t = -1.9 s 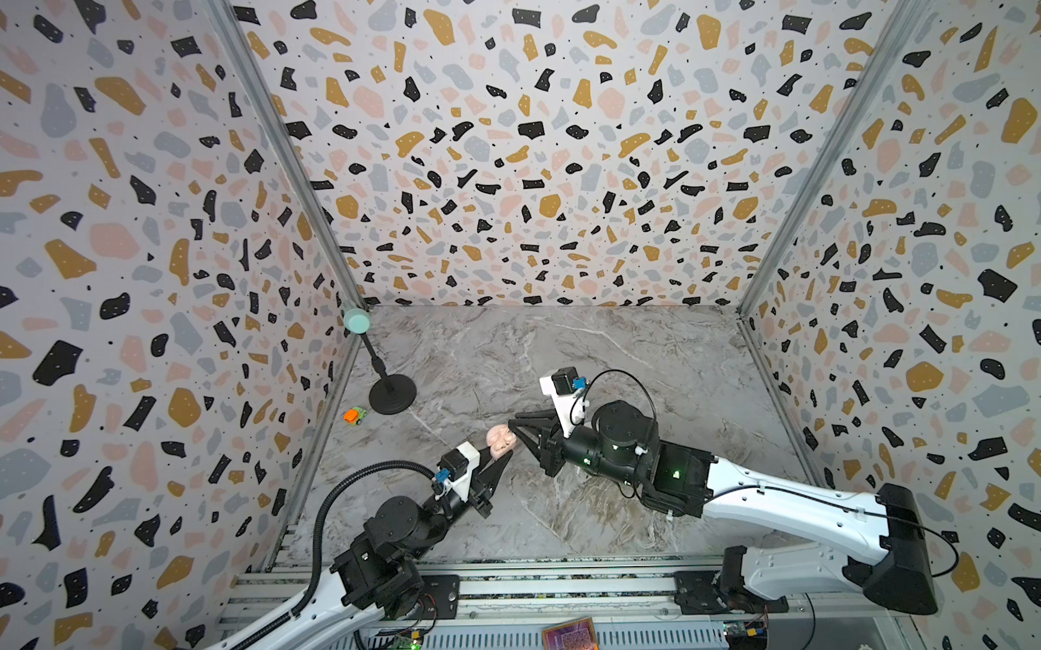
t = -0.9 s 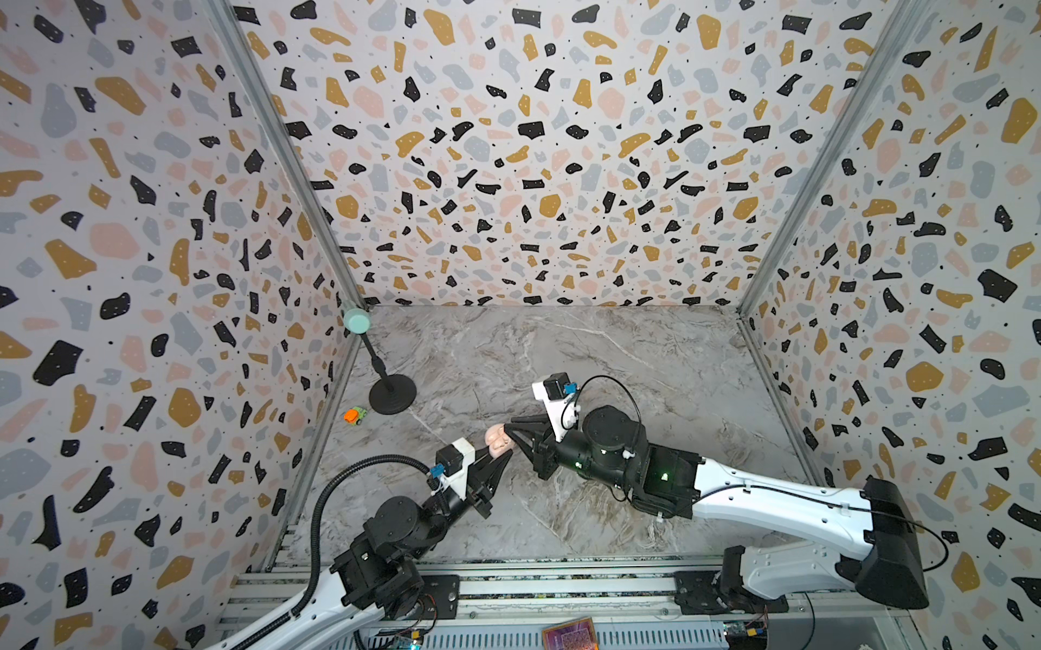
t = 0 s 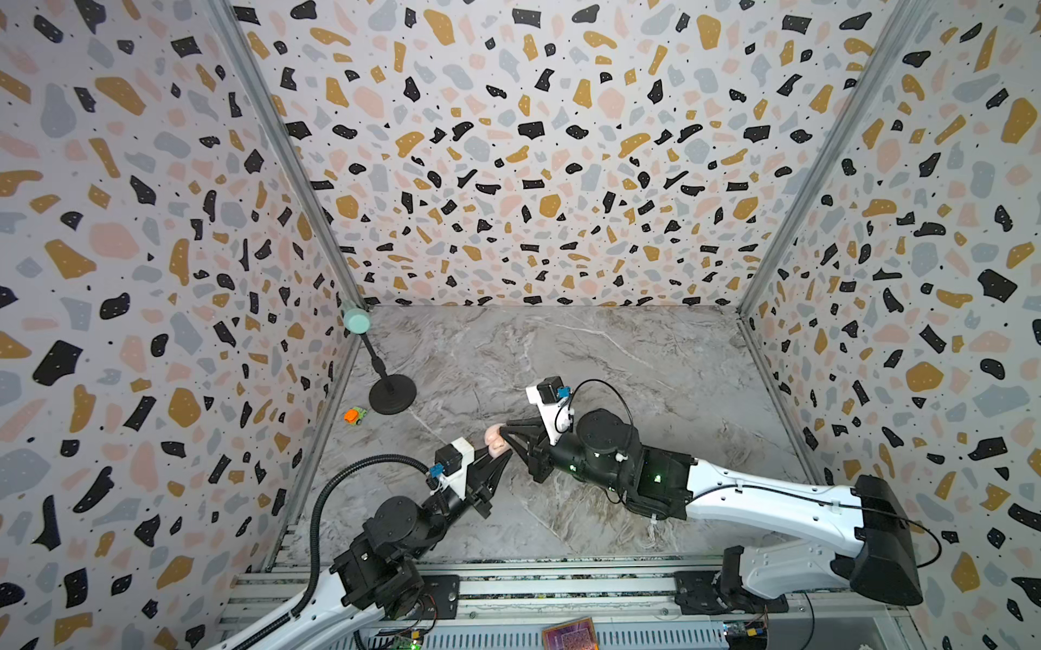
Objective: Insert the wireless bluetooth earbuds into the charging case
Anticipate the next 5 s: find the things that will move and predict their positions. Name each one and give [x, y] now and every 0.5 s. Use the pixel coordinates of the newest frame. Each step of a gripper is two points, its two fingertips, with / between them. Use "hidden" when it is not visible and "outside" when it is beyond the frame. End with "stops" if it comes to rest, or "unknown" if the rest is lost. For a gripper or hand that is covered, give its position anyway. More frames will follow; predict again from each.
pink charging case: [496, 439] [496, 439] [495, 438] [493, 436] [477, 429] [453, 419] [441, 418] stops
first white earbud: hidden hidden hidden [496, 437] [480, 429] [456, 419] [446, 416] stops
left gripper: [490, 448]/[509, 452] [490, 448]/[509, 452] [489, 448]/[508, 452] [487, 446]/[507, 451] [470, 440]/[491, 441] [445, 432]/[468, 428] [434, 431]/[457, 424] stops
right gripper: [501, 424]/[499, 432] [502, 424]/[498, 433] [507, 423]/[499, 434] [519, 418]/[502, 434] [530, 414]/[520, 432] [532, 421]/[537, 436] [511, 454]/[516, 467] [498, 455]/[502, 469] [485, 457]/[488, 471] stops

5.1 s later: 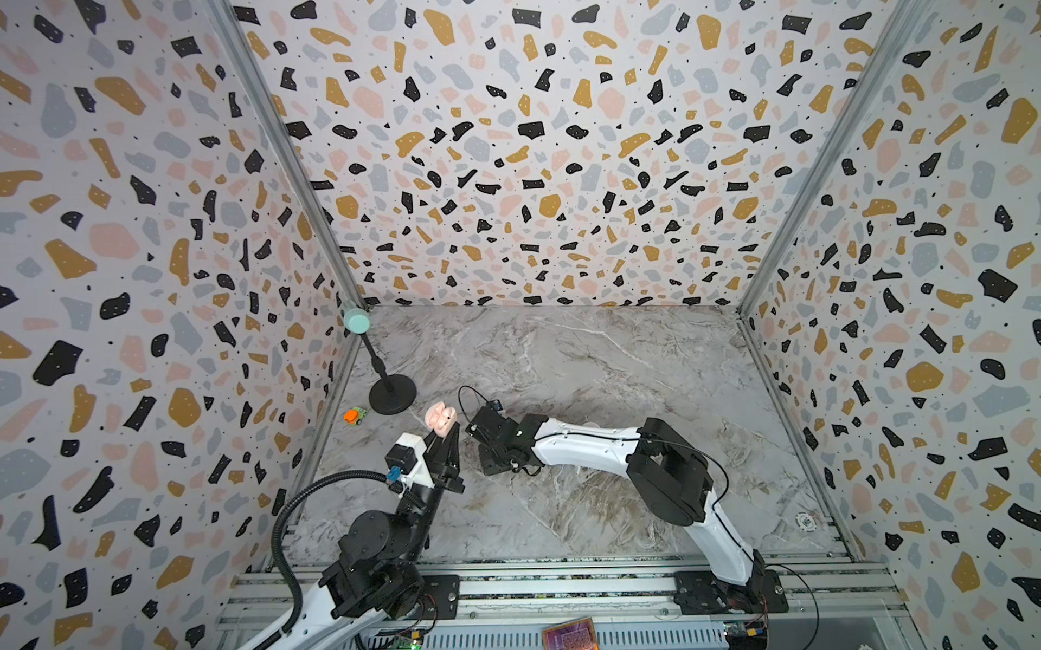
right gripper: [481, 460]/[486, 473] [494, 471]/[500, 484] [499, 474]/[505, 487] [501, 478]/[510, 492] [501, 480]/[511, 495] [501, 483]/[512, 498] [504, 483]/[514, 497] [516, 474]/[526, 484] [520, 473]/[527, 480] [522, 472]/[533, 479] [516, 480]/[527, 491]

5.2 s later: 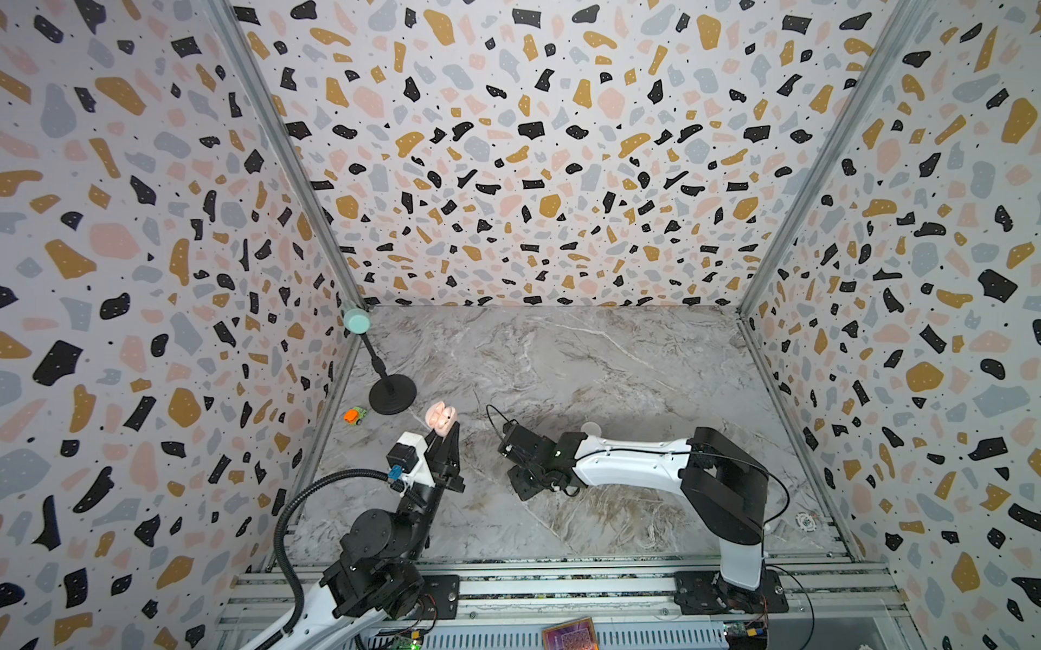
right gripper: [512, 486]/[522, 499] [516, 491]/[525, 504] [514, 492]/[522, 505] [518, 490]/[528, 503] [528, 478]/[537, 490] [539, 464]/[548, 476] [539, 461]/[546, 473] [536, 461]/[543, 473] [534, 461]/[540, 473] [525, 471]/[533, 482] [517, 480]/[526, 490]

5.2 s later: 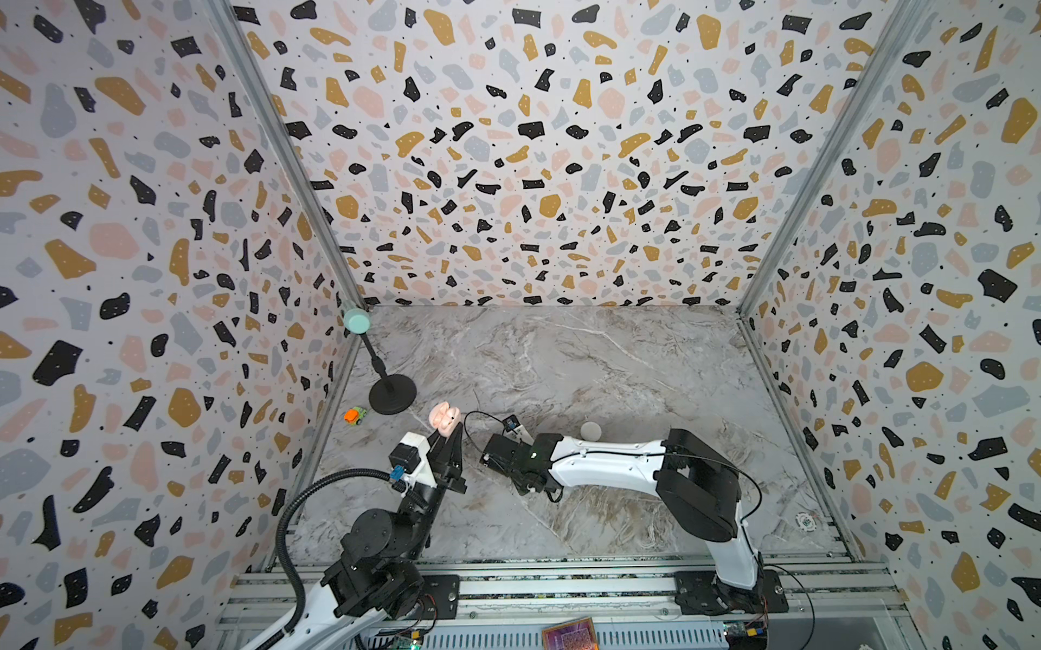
right gripper: [514, 484]/[524, 494] [525, 461]/[531, 471] [523, 462]/[530, 472] [520, 463]/[529, 473] [524, 461]/[530, 469] [530, 462]/[535, 472] [531, 455]/[537, 465] [530, 451]/[535, 461] stops

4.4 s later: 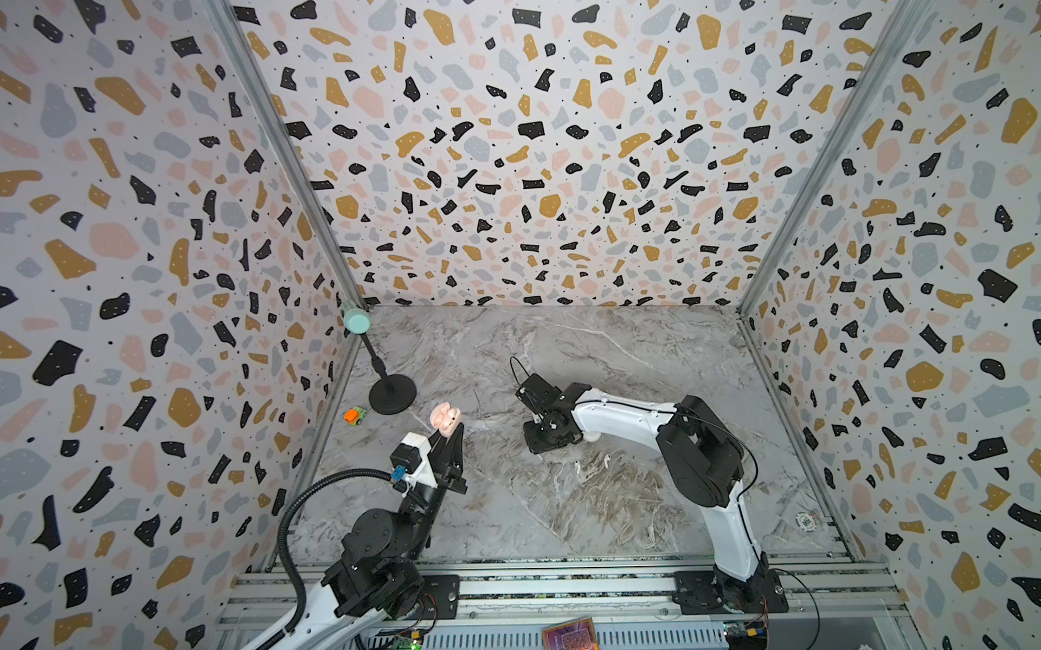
pink charging case: [446, 418] [446, 418] [446, 418] [447, 419] [447, 419] [448, 419] [449, 419] [452, 419] [460, 420] [481, 427] [497, 433]
first white earbud: [451, 418] [451, 418] [451, 418] [452, 419] [452, 419] [453, 419] [453, 419] [456, 420] [463, 422] [484, 429] [500, 436]
second white earbud: hidden hidden hidden hidden hidden hidden [542, 460] [542, 455] [543, 446] [548, 435] [552, 426]
left gripper: [439, 431]/[462, 424] [439, 431]/[462, 424] [439, 431]/[462, 424] [440, 431]/[463, 425] [441, 431]/[464, 426] [441, 431]/[464, 426] [441, 432]/[465, 426] [444, 432]/[467, 426] [452, 433]/[474, 429] [473, 438]/[494, 437] [488, 443]/[509, 444]
right gripper: [527, 445]/[534, 453] [525, 447]/[532, 455] [525, 448]/[532, 457] [529, 450]/[536, 459] [537, 454]/[542, 461] [538, 454]/[543, 460] [538, 452]/[542, 458] [538, 446]/[542, 452] [539, 436]/[543, 443] [544, 424]/[548, 431] [549, 414]/[552, 420]

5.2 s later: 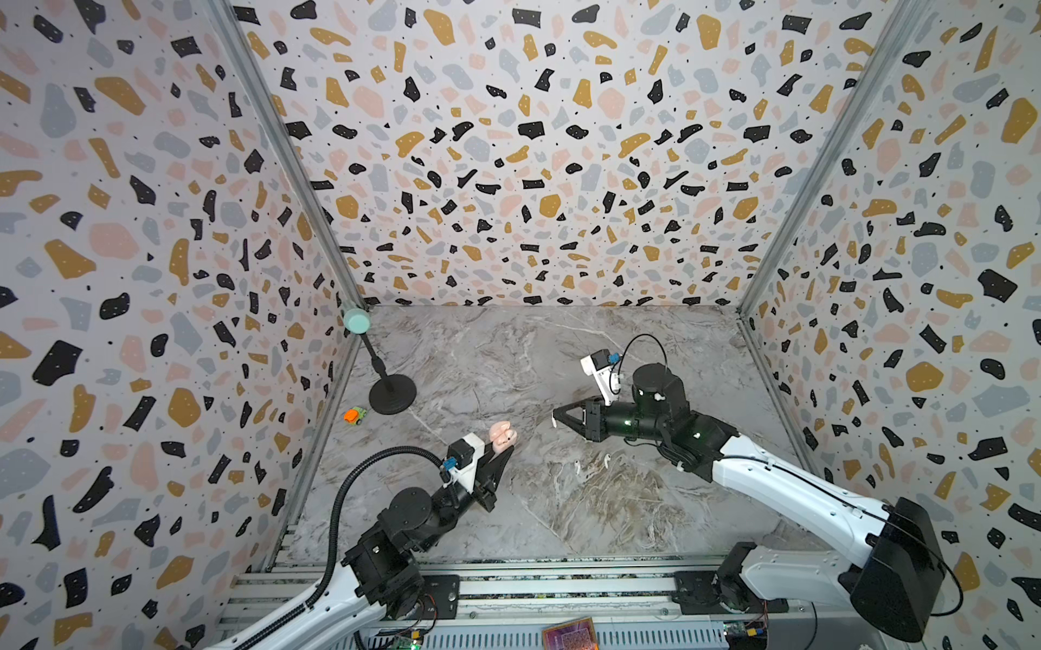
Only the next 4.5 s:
second white earbud: [553, 422] [551, 418] [540, 419] [527, 428] [514, 437] [509, 439] [509, 439] [510, 439] [511, 439] hidden
right gripper: [551, 411]/[553, 416] [550, 406]/[551, 411] [538, 408]/[540, 414] [525, 417]/[527, 422] [512, 426]/[514, 431] [507, 429]/[509, 435] stops

